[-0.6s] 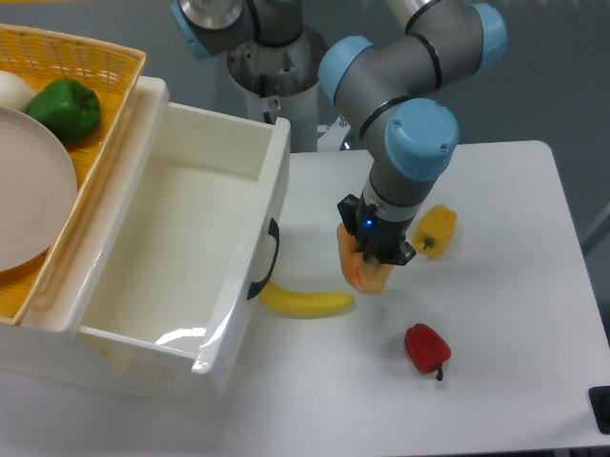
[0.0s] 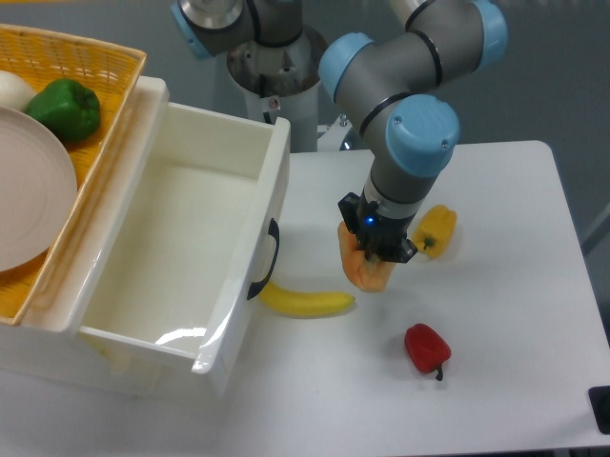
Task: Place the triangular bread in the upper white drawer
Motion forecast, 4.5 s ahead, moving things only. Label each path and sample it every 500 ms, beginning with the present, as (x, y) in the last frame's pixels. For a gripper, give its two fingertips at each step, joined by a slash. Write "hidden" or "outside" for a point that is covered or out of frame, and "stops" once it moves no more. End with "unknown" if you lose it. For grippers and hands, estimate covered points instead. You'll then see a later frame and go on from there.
triangular bread: (364, 257) (362, 257) (360, 256) (327, 231) (276, 212) (225, 200) (199, 194) (226, 270) (210, 286) (193, 301)
gripper: (358, 255)/(358, 255) (366, 251)/(366, 251) (353, 254)/(353, 254) (319, 224)/(319, 224) (270, 208)/(270, 208) (215, 193)/(215, 193) (196, 193)/(186, 187) (212, 207)/(160, 173) (216, 207)/(162, 172) (284, 217)/(227, 185)

